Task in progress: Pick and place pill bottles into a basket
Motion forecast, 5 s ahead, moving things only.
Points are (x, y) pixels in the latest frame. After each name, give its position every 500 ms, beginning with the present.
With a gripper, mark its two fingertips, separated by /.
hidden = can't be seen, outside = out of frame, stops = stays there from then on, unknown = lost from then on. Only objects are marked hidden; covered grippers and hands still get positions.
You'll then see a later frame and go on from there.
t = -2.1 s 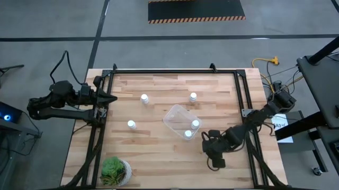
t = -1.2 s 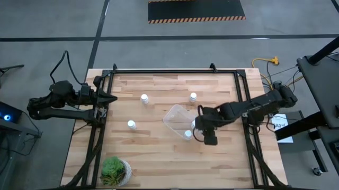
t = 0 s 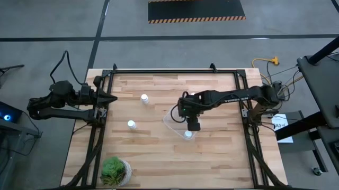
robot's right gripper: (187, 120)/(186, 114) (187, 121)/(187, 116) (186, 120)/(185, 115) (188, 120)/(188, 115) (188, 121)/(188, 115) (187, 121)/(187, 115) (187, 121)/(187, 115) (185, 120)/(185, 113) (188, 113)/(188, 104) (189, 105)/(189, 94) (193, 97)/(192, 87)

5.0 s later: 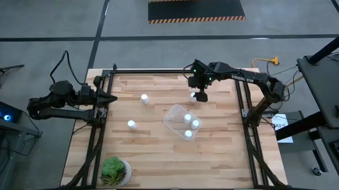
white pill bottle: (193, 98) (193, 98) (193, 98) (193, 98) (193, 98) (191, 100) (189, 103) (187, 109) (186, 115) hidden hidden
robot's right gripper: (193, 97)/(192, 87) (191, 96)/(190, 88) (191, 99)/(190, 90) (192, 100)/(191, 93) (192, 97)/(192, 93) (191, 94)/(191, 90) (189, 99)/(188, 95) (188, 111)/(188, 106) (187, 119)/(186, 114) (181, 122)/(181, 117) (179, 125)/(179, 120)

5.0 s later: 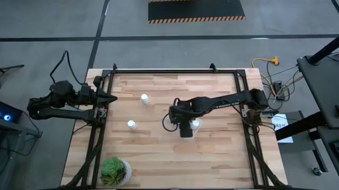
robot's left gripper: (117, 99)/(117, 99) (117, 99)/(117, 99) (117, 99)/(117, 99) (117, 99)/(117, 99) (117, 99)/(117, 99) (117, 99)/(117, 99) (117, 98)/(117, 98) (115, 94)/(115, 94) (116, 91)/(116, 91) (117, 91)/(117, 91) (113, 89)/(113, 89)
robot's right gripper: (179, 125)/(179, 120) (179, 128)/(179, 123) (179, 130)/(178, 125) (179, 131)/(178, 126) (179, 131)/(178, 125) (176, 131)/(175, 124) (171, 130)/(170, 123) (166, 127)/(165, 119) (168, 121)/(166, 113) (168, 121)/(166, 113) (171, 112)/(170, 103)

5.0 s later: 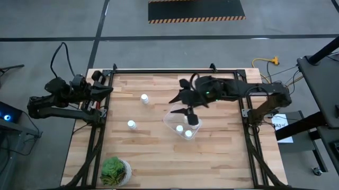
robot's left gripper: (113, 89)/(113, 89) (113, 89)/(113, 89) (113, 89)/(113, 89) (114, 90)/(114, 90) (115, 90)/(115, 90) (114, 90)/(114, 90) (113, 90)/(113, 90) (113, 90)/(113, 90) (117, 92)/(117, 92) (127, 95)/(127, 95) (127, 101)/(127, 101)
robot's right gripper: (171, 112)/(170, 103) (191, 102)/(190, 94) (209, 95)/(208, 87) (229, 88)/(229, 80) (259, 89)/(257, 81) (252, 94)/(251, 87) (226, 102)/(226, 95) (214, 110)/(214, 104) stops

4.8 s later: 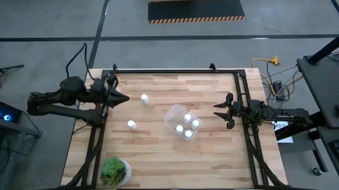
robot's left gripper: (127, 98)/(127, 98) (123, 104)/(123, 104) (118, 118)/(118, 118) (124, 126)/(124, 126) (124, 128)/(124, 128) (126, 130)/(126, 130) (127, 121)/(125, 129) (128, 121)/(127, 129) (130, 121)/(130, 130) (133, 119)/(132, 128) (135, 118)/(133, 127)

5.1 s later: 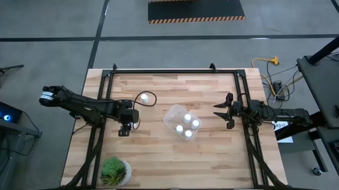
white pill bottle: (132, 125) (132, 125) (132, 125) (132, 125) (134, 125) (142, 121) (152, 117) (161, 115) (170, 113) (177, 111) (179, 109)
robot's left gripper: (134, 119)/(133, 127) (134, 120)/(133, 128) (134, 120)/(133, 128) (134, 121)/(133, 128) (135, 122)/(135, 127) (141, 119)/(141, 124) (152, 111)/(151, 117) (164, 105)/(163, 111) (172, 105)/(171, 110) (173, 104)/(172, 109) (176, 103)/(175, 108)

